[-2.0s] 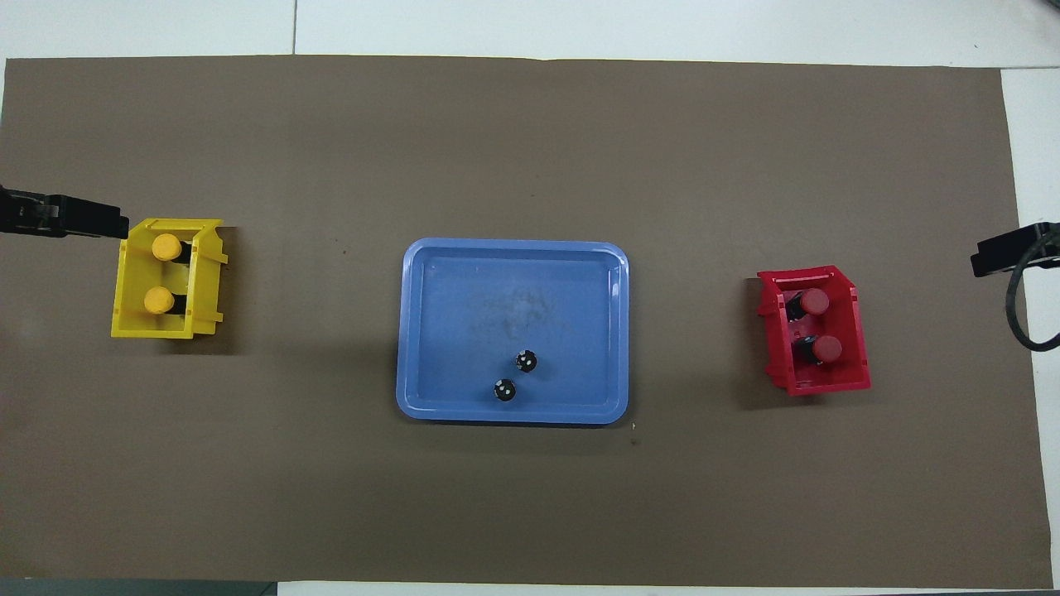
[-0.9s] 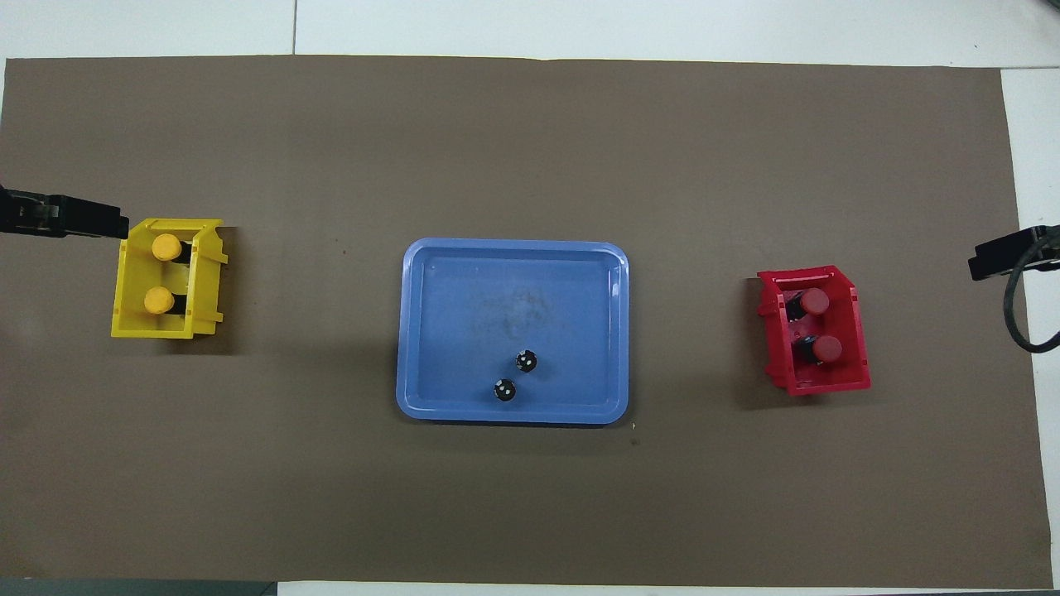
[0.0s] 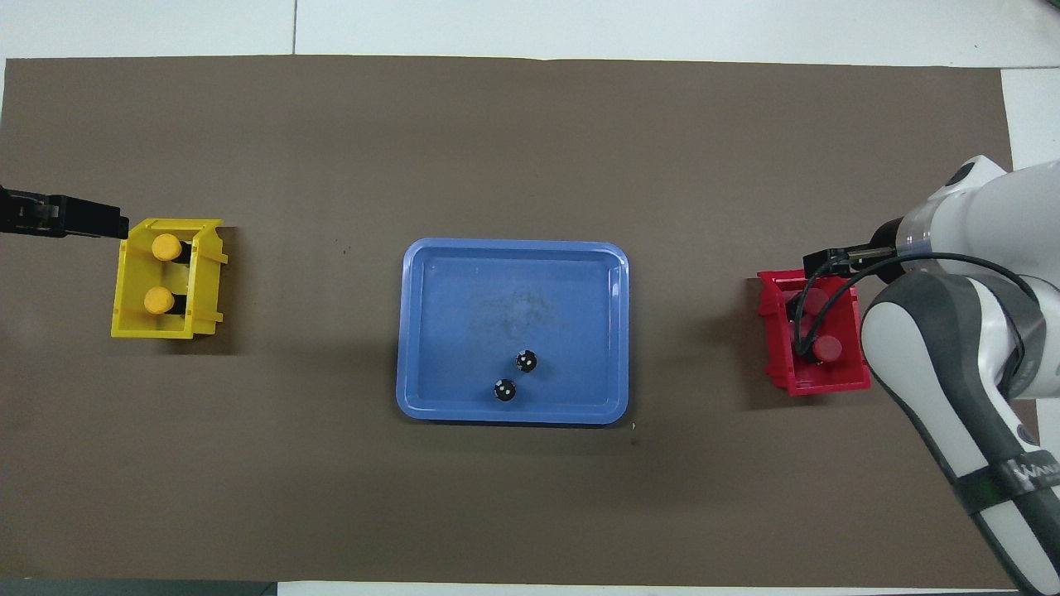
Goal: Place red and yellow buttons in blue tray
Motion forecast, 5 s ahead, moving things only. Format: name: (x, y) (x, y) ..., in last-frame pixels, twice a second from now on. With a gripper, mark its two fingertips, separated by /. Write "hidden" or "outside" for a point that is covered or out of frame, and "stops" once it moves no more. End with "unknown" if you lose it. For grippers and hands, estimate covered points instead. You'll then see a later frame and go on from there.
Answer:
red button: (810, 303) (810, 303) (810, 303) (810, 303) (817, 289) (831, 262) hidden hidden hidden (527, 293) (527, 293)
robot's left gripper: (116, 226)/(26, 222) (116, 226)/(26, 222) (116, 226)/(26, 222) (85, 241)/outside (99, 237)/(11, 228) (83, 241)/outside (150, 221)/(88, 217) (167, 227)/(121, 227) (174, 236)/(129, 236) (178, 243)/(134, 244) (177, 242)/(150, 242)
robot's right gripper: (866, 265)/(810, 270) (847, 277)/(797, 280) (840, 287)/(793, 290) (832, 295)/(794, 298) (842, 287)/(815, 290) (790, 227)/(757, 229) (578, 266)/(550, 263) (546, 276)/(520, 273) (545, 286)/(516, 284) (643, 245)/(573, 239) (862, 301)/(791, 305)

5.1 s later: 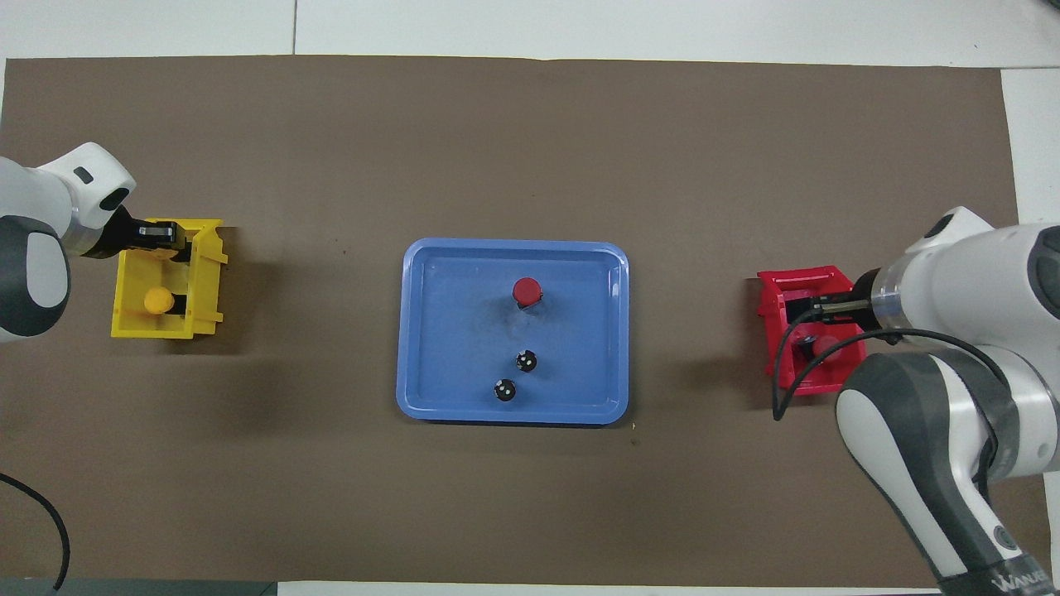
red button: (821, 349) (821, 349) (821, 349) (824, 347) (845, 328) (711, 272) (630, 286) (584, 295) stops
yellow button: (169, 248) (181, 198) (400, 253) (475, 303) stops
yellow button: (162, 301) (162, 301) (162, 301) (162, 301) (162, 301) (162, 301) (162, 301) (162, 301) (162, 301) (156, 292) (160, 259)
robot's left gripper: (175, 240)/(148, 241) (181, 183)/(147, 183) (440, 256)/(411, 261) (479, 290)/(453, 296) (491, 286)/(432, 298) (261, 241)/(182, 240) (97, 249)/(22, 242) (144, 270)/(97, 267) (167, 292)/(120, 289) (168, 294)/(141, 294) (148, 238)/(114, 237)
robot's right gripper: (873, 309)/(805, 314) (863, 325)/(815, 328) (847, 332)/(804, 335) (833, 342)/(803, 344) (857, 322)/(828, 325) (711, 261)/(681, 259) (604, 278)/(578, 276) (598, 290)/(572, 288) (662, 252)/(597, 242) (846, 227)/(764, 214) (1016, 245)/(922, 239)

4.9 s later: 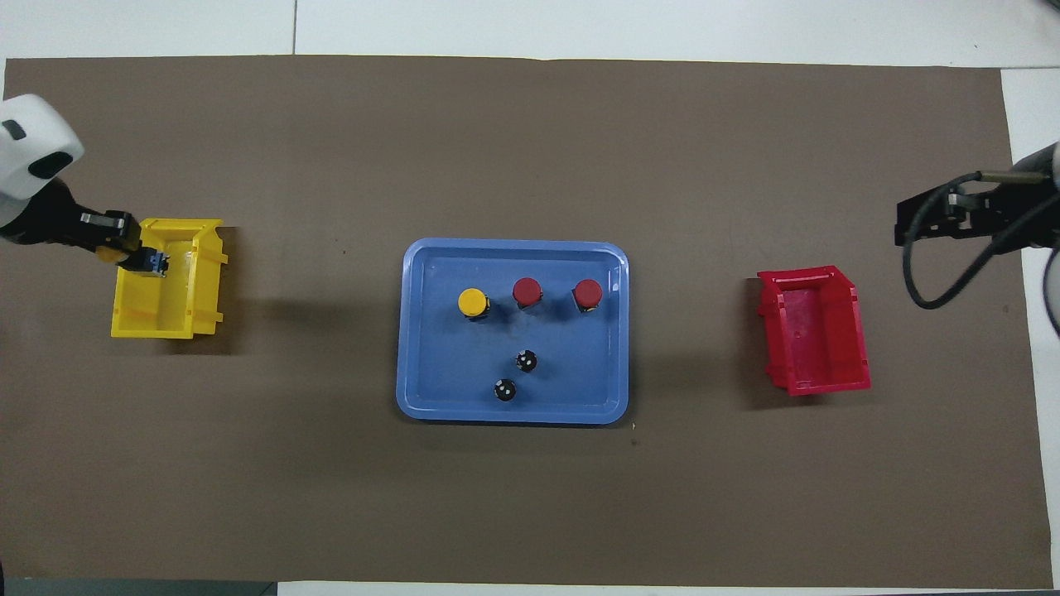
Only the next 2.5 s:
yellow button: (129, 255) (382, 290) (413, 309) (423, 311) (425, 307) (426, 300)
robot's left gripper: (131, 248)/(98, 246) (389, 278)/(360, 280) (425, 303)/(397, 304) (427, 304)/(401, 305) (426, 296)/(392, 298) (347, 256)/(272, 254)
robot's right gripper: (998, 241)/(905, 234) outside/(971, 268) outside/(1000, 274) outside/(992, 272) stops

